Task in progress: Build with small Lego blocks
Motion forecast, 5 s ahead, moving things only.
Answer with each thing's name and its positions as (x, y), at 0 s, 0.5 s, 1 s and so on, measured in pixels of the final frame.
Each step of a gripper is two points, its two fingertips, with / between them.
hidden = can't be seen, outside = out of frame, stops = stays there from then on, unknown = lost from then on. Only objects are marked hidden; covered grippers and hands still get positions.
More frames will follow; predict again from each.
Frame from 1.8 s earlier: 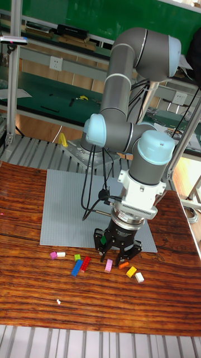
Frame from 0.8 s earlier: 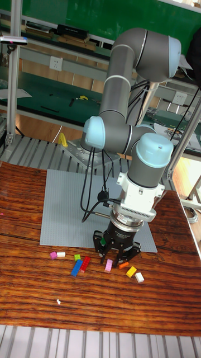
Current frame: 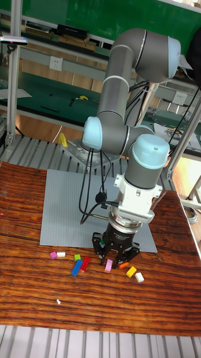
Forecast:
light pink Lego brick: (109, 266) (109, 266) (109, 266) (109, 266) (109, 266) (109, 266) (111, 260) (113, 254) (115, 248) (117, 242) (118, 238)
black robot gripper: (101, 264)/(114, 267) (102, 264)/(114, 268) (102, 264)/(113, 268) (103, 265)/(113, 268) (103, 265)/(113, 268) (104, 266)/(112, 268) (107, 260)/(115, 262) (109, 255)/(117, 257) (111, 249)/(119, 250) (113, 243)/(121, 244) (114, 239)/(122, 240)

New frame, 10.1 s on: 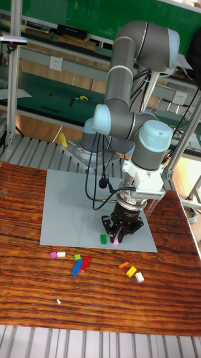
black robot gripper: (112, 241)/(120, 242) (114, 239)/(120, 240) (116, 237)/(120, 237) (117, 236)/(119, 237) (116, 237)/(119, 238) (116, 238)/(118, 239) (115, 239)/(117, 239) (115, 239)/(117, 240) (115, 239)/(117, 240) (115, 238)/(117, 239) (114, 237)/(117, 238)

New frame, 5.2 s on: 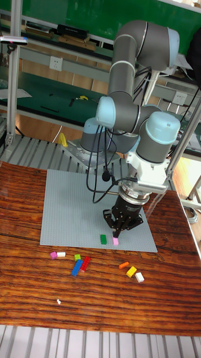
black robot gripper: (114, 236)/(117, 237) (107, 236)/(110, 237) (105, 237)/(107, 238) (104, 238)/(106, 239) (104, 239)/(106, 239) (104, 239)/(106, 239) (104, 239)/(106, 240) (104, 239)/(106, 240) (104, 239)/(106, 240) (105, 239)/(107, 240) (112, 236)/(114, 237)

